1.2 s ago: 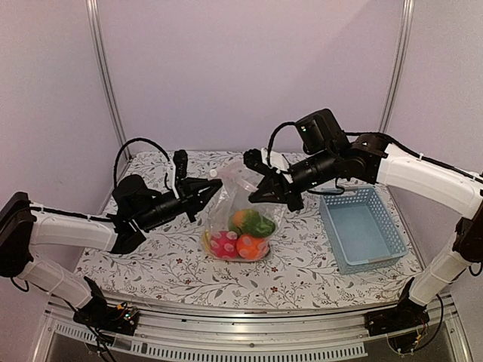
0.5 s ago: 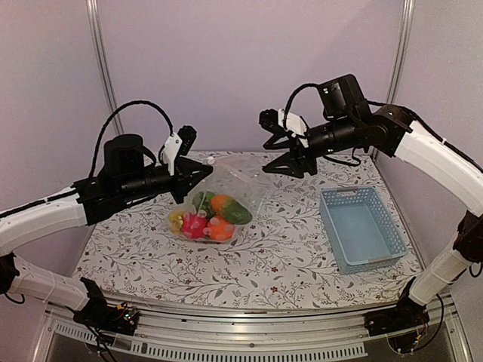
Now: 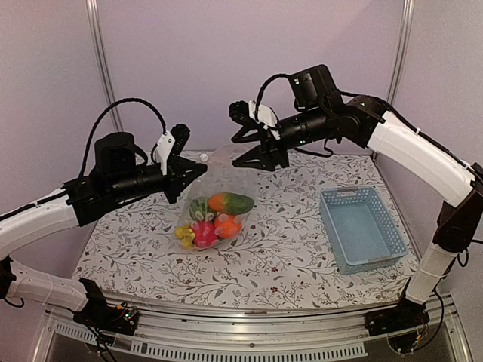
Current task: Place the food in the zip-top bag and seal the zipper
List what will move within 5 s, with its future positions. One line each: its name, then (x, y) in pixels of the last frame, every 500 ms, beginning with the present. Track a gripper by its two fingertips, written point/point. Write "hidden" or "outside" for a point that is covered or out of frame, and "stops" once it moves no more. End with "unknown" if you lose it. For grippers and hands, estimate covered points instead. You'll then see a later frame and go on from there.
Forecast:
clear zip-top bag with toy food: (217, 199) (225, 212) (227, 214) (228, 214) (228, 215) (223, 218) (219, 221) (219, 222) (220, 216) (223, 197) (231, 198)
robot's left gripper: (206, 168)/(206, 168) (204, 173)/(204, 173) (206, 177)/(206, 177) (206, 177)/(206, 177) (206, 175)/(206, 175) (198, 175)/(198, 175) (192, 182)/(192, 182) (189, 180)/(189, 180) (188, 179)/(188, 179) (206, 147)/(206, 147) (222, 160)/(222, 160)
robot's right gripper: (233, 165)/(233, 142) (214, 173)/(212, 149) (203, 176)/(202, 161) (202, 172)/(201, 166) (202, 170)/(202, 166) (205, 172)/(205, 169) (235, 192)/(235, 190) (271, 198)/(271, 196) (280, 205)/(280, 201) (306, 184)/(310, 172) (324, 186)/(330, 174)

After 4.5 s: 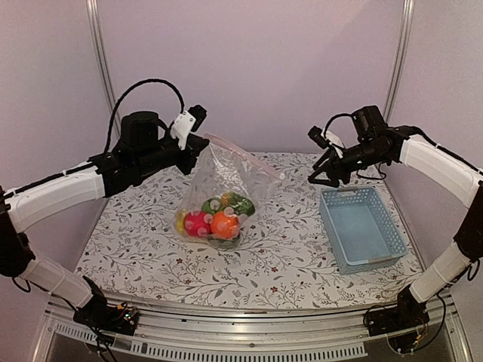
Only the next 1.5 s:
clear zip-top bag with toy food: (224, 194) (232, 199) (238, 207) (240, 211)
robot's left gripper: (207, 142)/(207, 142) (225, 169)/(225, 169) (244, 233)/(245, 235) (223, 212)/(233, 235)
robot's right gripper: (309, 181)/(314, 170) (324, 186)/(330, 174) (325, 191)/(331, 179) (331, 187)/(345, 169)

